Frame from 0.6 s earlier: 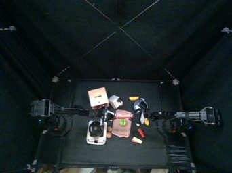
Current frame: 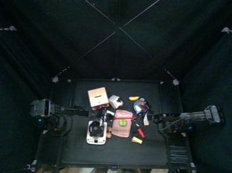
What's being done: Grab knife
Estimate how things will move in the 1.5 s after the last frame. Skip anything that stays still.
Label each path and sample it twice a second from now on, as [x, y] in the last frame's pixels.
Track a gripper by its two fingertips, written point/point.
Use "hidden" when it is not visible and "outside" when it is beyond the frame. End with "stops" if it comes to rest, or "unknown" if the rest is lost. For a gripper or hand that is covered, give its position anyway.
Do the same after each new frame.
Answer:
right gripper: [132, 121]/[132, 115] [137, 122]/[137, 116] [140, 124]/[139, 117] [138, 126]/[137, 119]

